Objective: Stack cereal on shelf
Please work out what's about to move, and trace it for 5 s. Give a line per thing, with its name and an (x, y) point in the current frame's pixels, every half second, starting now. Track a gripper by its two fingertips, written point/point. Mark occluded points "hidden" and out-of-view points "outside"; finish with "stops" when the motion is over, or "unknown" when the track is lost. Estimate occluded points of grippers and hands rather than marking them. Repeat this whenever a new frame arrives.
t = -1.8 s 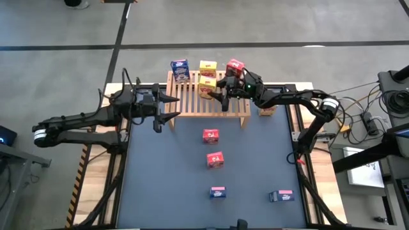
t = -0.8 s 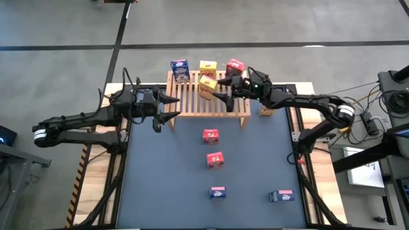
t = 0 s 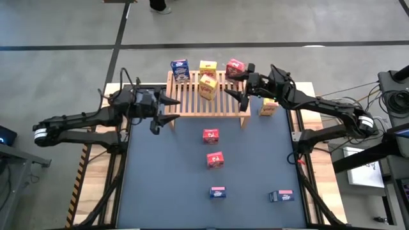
robot's left gripper: (181, 103)/(180, 115) (184, 104)/(184, 116) (185, 104)/(184, 116) (185, 104)/(185, 116) (185, 105)/(184, 116) (186, 105)/(185, 116) (190, 105)/(190, 115) (180, 91)/(184, 101) stops
robot's right gripper: (224, 89)/(227, 77) (220, 93)/(224, 83) (219, 97)/(224, 88) (218, 98)/(223, 90) (217, 103)/(222, 94) (216, 108)/(219, 99) (213, 111)/(216, 103) (209, 110)/(212, 102) (206, 110)/(209, 102) (209, 109)/(211, 101) (210, 107)/(213, 99)

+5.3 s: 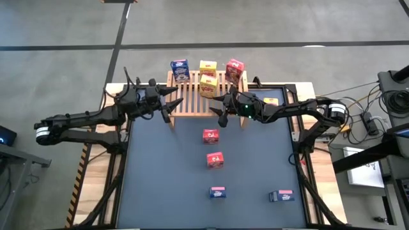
robot's right gripper: (210, 107)/(213, 99) (210, 106)/(213, 98) (210, 105)/(214, 97) (210, 104)/(214, 96) (213, 103)/(217, 95) (227, 114)/(230, 104) (238, 104)/(242, 95) (232, 96)/(236, 88) (232, 94)/(236, 86) (235, 89)/(239, 82) (236, 87)/(241, 80)

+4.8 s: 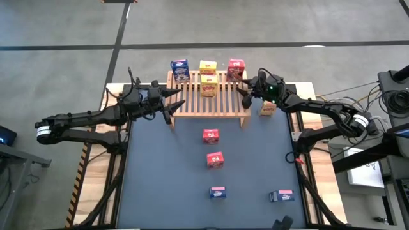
robot's left gripper: (181, 91)/(185, 100) (181, 92)/(185, 101) (181, 98)/(184, 107) (182, 105)/(185, 114) (182, 107)/(185, 116) (183, 108)/(185, 117) (183, 110)/(185, 119) (185, 114)/(187, 124) stops
robot's right gripper: (236, 88)/(241, 81) (235, 91)/(239, 83) (236, 122)/(236, 113) (227, 135)/(227, 126) (229, 129)/(231, 120) (230, 131)/(231, 121) (231, 135)/(231, 125) (224, 145)/(224, 136) (218, 148)/(218, 137) (217, 143)/(219, 130) (216, 141)/(218, 128)

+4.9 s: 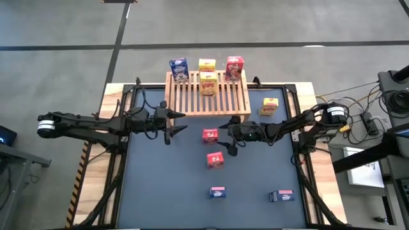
robot's left gripper: (186, 116)/(188, 126) (186, 117)/(188, 127) (195, 128)/(196, 139) (205, 130)/(206, 141) (203, 129)/(204, 140) (203, 129)/(204, 140) (203, 129)/(204, 140) (203, 130)/(205, 140) (204, 132)/(205, 142) stops

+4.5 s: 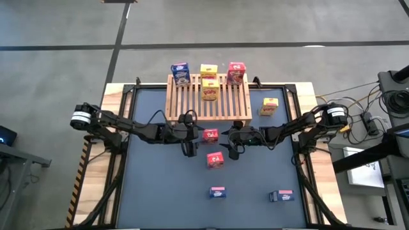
robot's right gripper: (219, 144)/(221, 134) (219, 143)/(220, 134) (218, 145)/(220, 136) (219, 149)/(220, 140) (218, 149)/(220, 139) (216, 148)/(218, 138) (214, 146)/(216, 136) (213, 146)/(216, 132) (213, 145)/(216, 131) (212, 145)/(214, 132) (209, 146)/(211, 133)

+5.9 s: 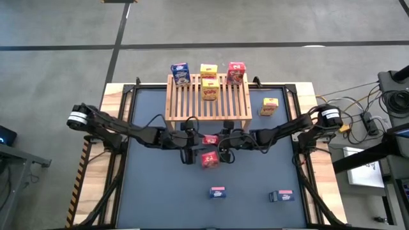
red cereal box: (210, 140) (214, 137) (224, 120) (232, 100) (237, 88) stops
robot's left gripper: (205, 138)/(206, 148) (208, 135)/(208, 146) (198, 130)/(199, 142) (186, 127)/(187, 139) stops
robot's right gripper: (210, 142)/(211, 136) (214, 140)/(215, 134) (224, 126)/(225, 119) (234, 100)/(236, 92) (239, 88)/(240, 81) stops

